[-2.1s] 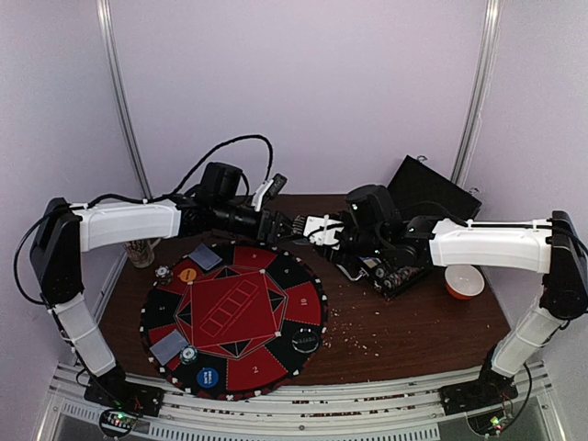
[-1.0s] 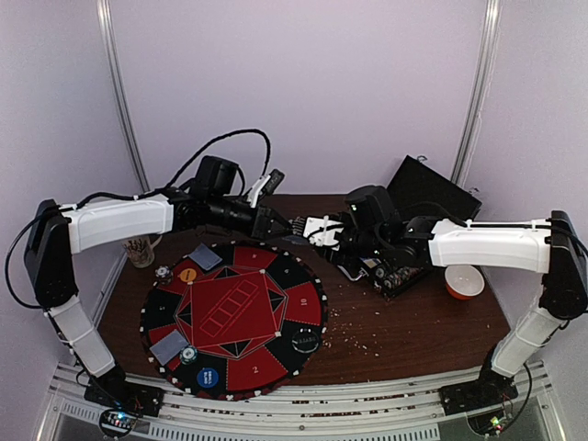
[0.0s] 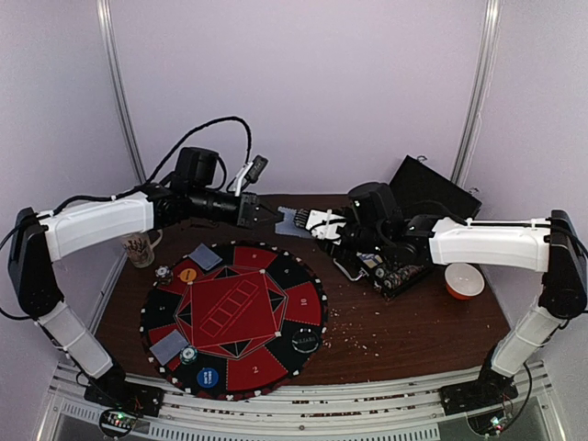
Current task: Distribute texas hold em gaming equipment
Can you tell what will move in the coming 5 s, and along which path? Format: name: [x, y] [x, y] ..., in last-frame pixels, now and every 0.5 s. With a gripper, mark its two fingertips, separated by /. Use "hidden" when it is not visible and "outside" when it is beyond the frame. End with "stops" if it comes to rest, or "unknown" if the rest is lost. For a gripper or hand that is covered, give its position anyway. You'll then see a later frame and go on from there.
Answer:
blue-backed playing card: [293, 222] [242, 217] [179, 307] [173, 331] [171, 343] stops
four of spades card: hidden [311, 232] [311, 232] [311, 232] [311, 232] [311, 232] [311, 232] [308, 234] [305, 235] [300, 238] [296, 240]
deck of blue-backed cards: [309, 232] [311, 232] [311, 233] [311, 233] [311, 233] [311, 233] [311, 233] [308, 234] [305, 236] [302, 239] [300, 241]
left gripper: [284, 216]/[283, 219] [229, 212]/[228, 215] [170, 300]/[169, 303] [162, 327]/[161, 330] [159, 339]/[158, 342] [157, 340]/[156, 344] [160, 336]/[151, 349] [210, 291]/[203, 302] [263, 244]/[260, 252] [290, 221]/[287, 234] [289, 224]/[286, 236]
right gripper: [297, 220]/[303, 234] [299, 220]/[305, 234] [300, 221]/[305, 235] [300, 222]/[305, 235] [300, 222]/[305, 235] [300, 222]/[305, 235] [300, 222]/[305, 235] [297, 222]/[303, 236] [294, 222]/[300, 237] [291, 225]/[296, 241] [288, 228]/[294, 243]

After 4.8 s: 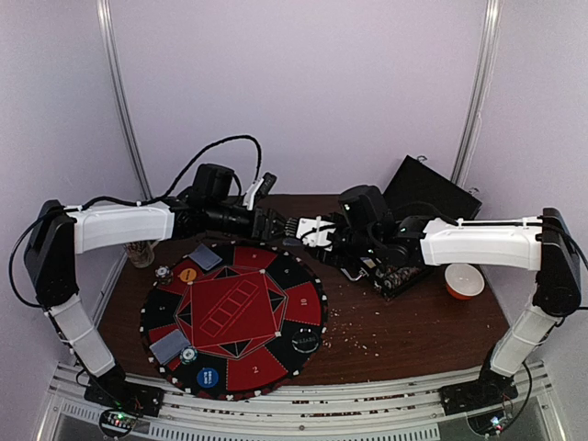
four of spades card: [297, 241] [295, 240] [295, 239] [295, 239] [295, 238] [291, 221] [230, 253] [196, 284] [197, 310] [204, 324] [208, 329]
deck of blue-backed cards: [300, 241] [300, 241] [300, 241] [300, 241] [300, 241] [309, 236] [314, 236] stops
left gripper: [289, 221]/[286, 239] [288, 226]/[286, 233] [287, 227]/[286, 233] [287, 229]/[286, 232] [286, 227]/[285, 230] [279, 208]/[278, 211] [222, 241]/[220, 243] [197, 276]/[196, 279] [204, 305]/[203, 308] [214, 319]/[213, 322] [219, 317]/[218, 319]
right gripper: [288, 228]/[294, 243] [288, 228]/[294, 243] [288, 227]/[294, 243] [288, 227]/[294, 243] [288, 227]/[294, 242] [297, 224]/[303, 238] [302, 224]/[308, 238] stops

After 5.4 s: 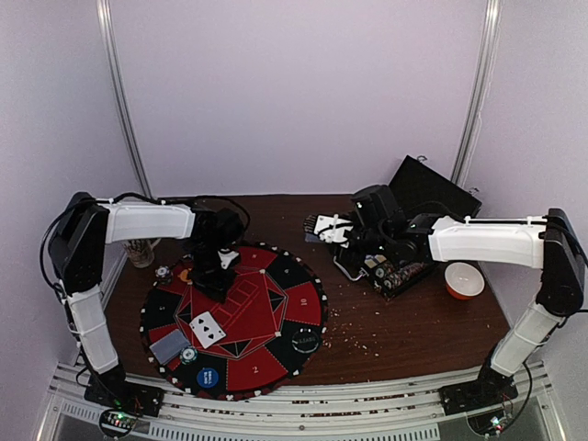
ten of diamonds card: [318, 235] [319, 235] [319, 235] [319, 235] [310, 239] [302, 242] [298, 243] [297, 243] [295, 242] [281, 227] [221, 233]
deck of blue-backed cards: [318, 236] [319, 236] [319, 236] [319, 236] [310, 240] [304, 243] [301, 244] [300, 244] [300, 244] [304, 239] [312, 235]
left gripper: [223, 300]/[220, 301] [210, 304]/[207, 305] [204, 312]/[202, 313] [208, 300]/[205, 301] [262, 236]/[260, 240] [287, 223]/[281, 239] [290, 226]/[284, 242] [288, 229]/[285, 239] [286, 232]/[285, 236] [267, 216]/[266, 218] [214, 221]/[213, 224]
right gripper: [306, 224]/[312, 238] [307, 224]/[313, 238] [307, 224]/[313, 238] [307, 224]/[313, 238] [299, 228]/[305, 242] [292, 230]/[298, 245] [289, 231]/[295, 246] [288, 232]/[295, 246] [288, 232]/[295, 246] [291, 228]/[298, 241] [300, 224]/[306, 237]

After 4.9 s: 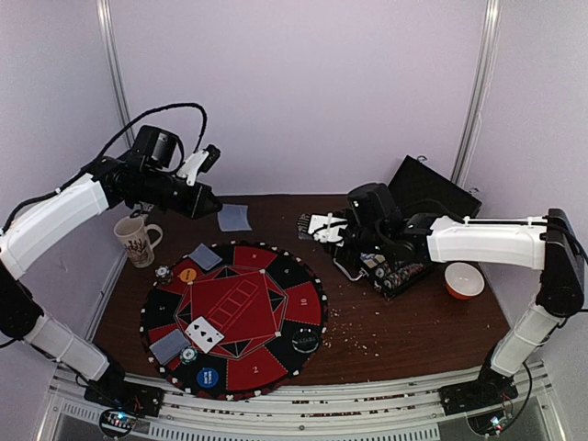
ten of diamonds card: [234, 218] [190, 268] [210, 293] [220, 306] [223, 309] [223, 309] [218, 314] [217, 315] stops
left gripper: [223, 206]/[222, 209] [191, 259]/[190, 261] [218, 289]/[217, 292] [230, 301]/[228, 305] [242, 291]/[239, 293] [232, 290]/[229, 291] [223, 296]/[220, 297] [218, 297]/[215, 298] [202, 296]/[198, 297] [204, 291]/[200, 292] [207, 286]/[203, 287]

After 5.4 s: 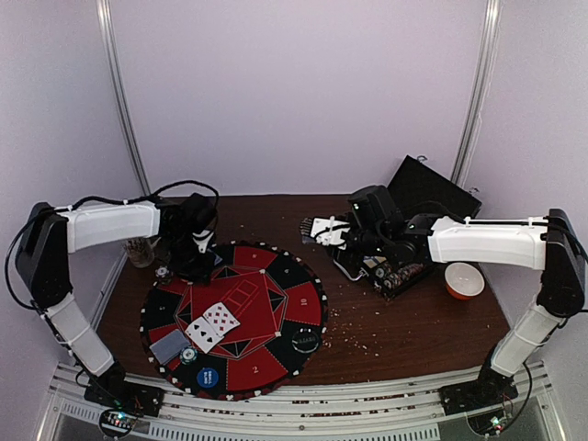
face card: [314, 237] [306, 241] [303, 242] [300, 243] [297, 244] [295, 244] [285, 242] [249, 215] [205, 258] [213, 283] [223, 289]
deck of blue-backed cards: [314, 237] [307, 242] [304, 243] [302, 244] [300, 244] [300, 244] [302, 243] [311, 234] stops
left gripper: [209, 282]/[205, 283] [277, 223]/[275, 228] [292, 221]/[288, 233] [295, 223]/[289, 239] [290, 230]/[286, 242] [289, 235]/[287, 239] [279, 234]/[278, 237] [238, 206]/[237, 209] [204, 249]/[202, 252] [221, 278]/[220, 280] [237, 277]/[235, 279]
right gripper: [302, 227]/[309, 239] [295, 230]/[301, 244] [293, 231]/[298, 245] [290, 231]/[296, 245] [290, 232]/[295, 246] [290, 232]/[295, 246] [291, 231]/[296, 245] [299, 223]/[305, 236] stops

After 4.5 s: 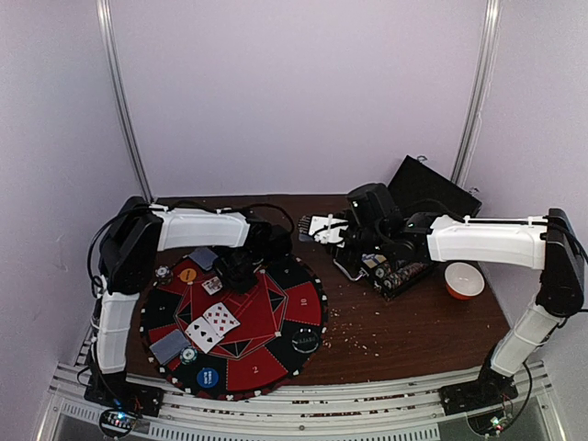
face card: [214, 285] [224, 289] [235, 293] [239, 295] [238, 298] [236, 304] [236, 304] [236, 304] [236, 304] hidden hidden
left gripper: [223, 280]/[222, 283] [238, 276]/[236, 279] [254, 273]/[250, 275] [254, 276]/[251, 277] [244, 284]/[242, 285] [241, 290]/[238, 291] [253, 283]/[249, 285] [236, 307]/[232, 309] [225, 322]/[220, 324] [227, 320]/[223, 322] [233, 318]/[229, 320]

